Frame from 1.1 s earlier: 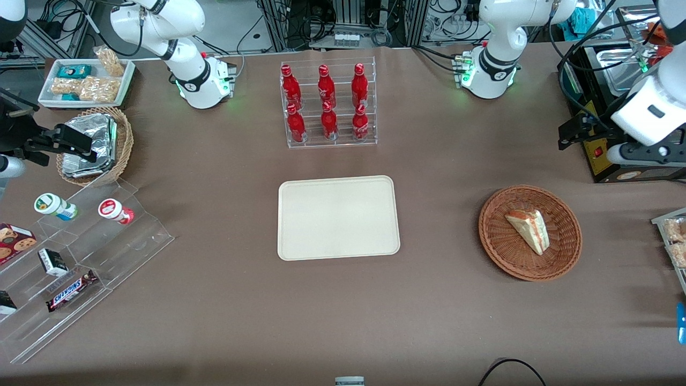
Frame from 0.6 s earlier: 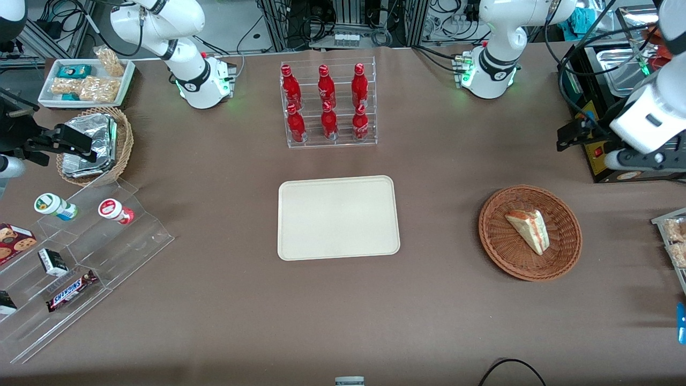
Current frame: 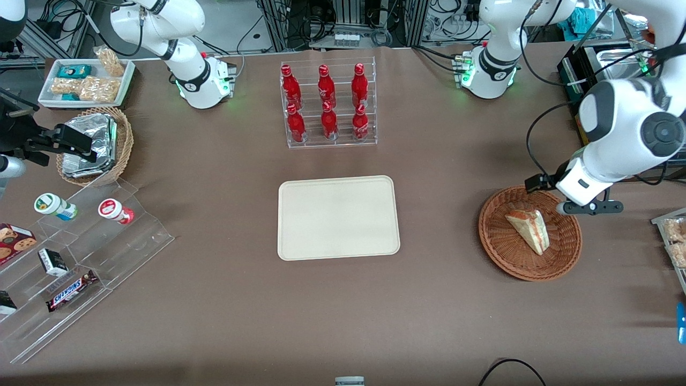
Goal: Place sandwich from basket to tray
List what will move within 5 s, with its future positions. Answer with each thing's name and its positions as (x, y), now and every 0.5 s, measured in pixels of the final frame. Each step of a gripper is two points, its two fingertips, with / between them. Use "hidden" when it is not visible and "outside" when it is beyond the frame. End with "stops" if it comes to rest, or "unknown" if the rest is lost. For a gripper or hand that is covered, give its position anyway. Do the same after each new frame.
triangular sandwich: (530, 229) (530, 229) (530, 229) (528, 230) (518, 233) (447, 227) (373, 221) (337, 217) stops
right gripper: (562, 211)/(590, 211) (551, 218)/(575, 217) (539, 225)/(560, 222) (528, 231)/(546, 227) (516, 233)/(534, 228) (443, 228)/(460, 225) (366, 222)/(383, 221) (330, 218)/(346, 218) (333, 219)/(354, 217) (379, 226)/(407, 221) (461, 224)/(491, 220)

